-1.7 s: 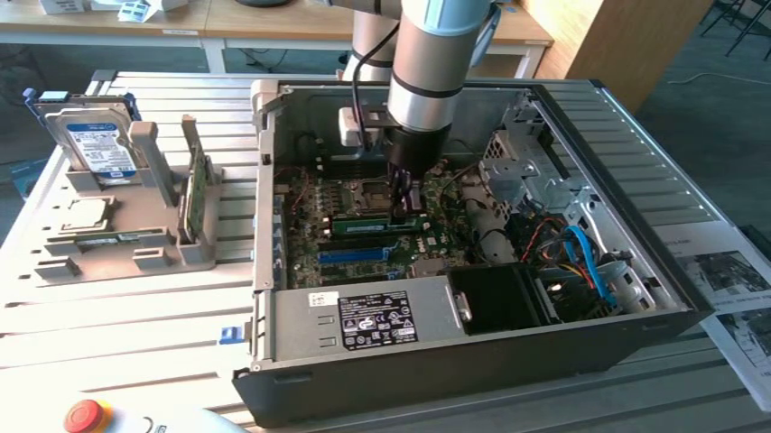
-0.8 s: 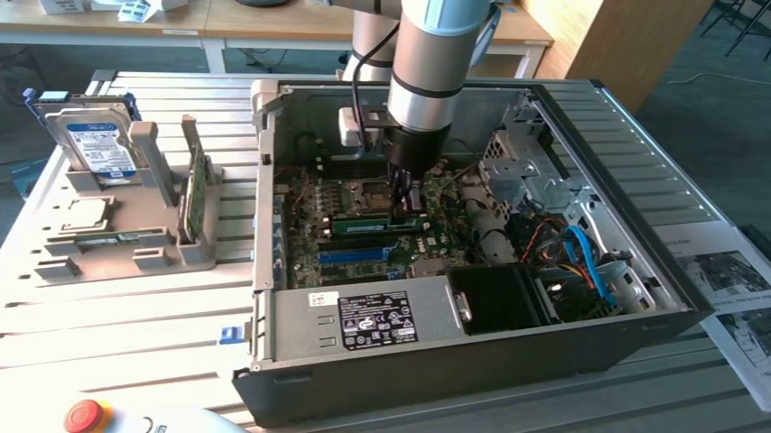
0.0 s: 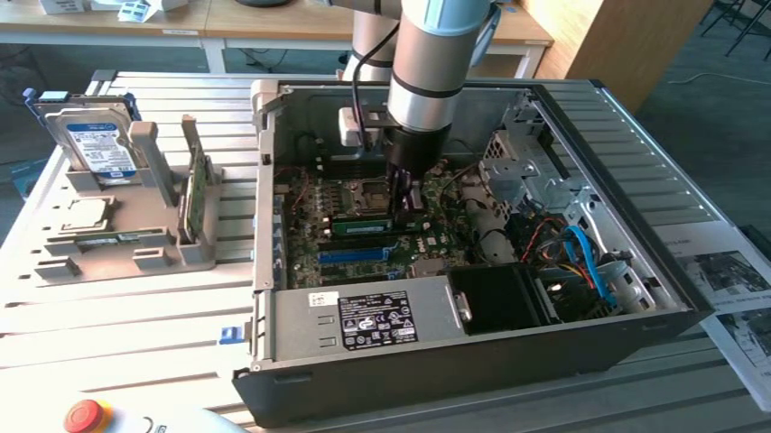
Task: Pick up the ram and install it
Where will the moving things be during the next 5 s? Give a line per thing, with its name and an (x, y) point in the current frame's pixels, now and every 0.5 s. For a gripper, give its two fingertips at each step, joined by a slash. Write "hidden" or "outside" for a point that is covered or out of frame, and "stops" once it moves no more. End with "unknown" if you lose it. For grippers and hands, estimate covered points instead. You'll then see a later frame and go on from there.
gripper: (396, 215)/(398, 226) (395, 213)/(399, 227) (395, 213)/(399, 227) (395, 212)/(399, 226) (396, 206)/(400, 221) (398, 198)/(402, 213) (399, 191)/(403, 206) (400, 185)/(404, 200) (401, 180)/(405, 194) (403, 174)/(407, 189) (404, 167)/(408, 182)

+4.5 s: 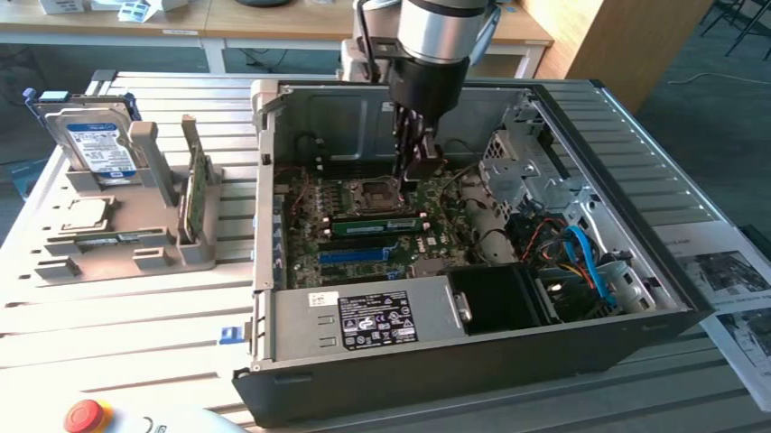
gripper: (403, 174)/(407, 189) (404, 167)/(408, 182) (405, 161)/(409, 176) (406, 154)/(411, 169) (408, 148)/(412, 163) (409, 143)/(413, 157) (409, 142)/(413, 157) (409, 142)/(413, 157) (409, 142)/(413, 157) (410, 145)/(412, 154) (411, 149)/(411, 149)

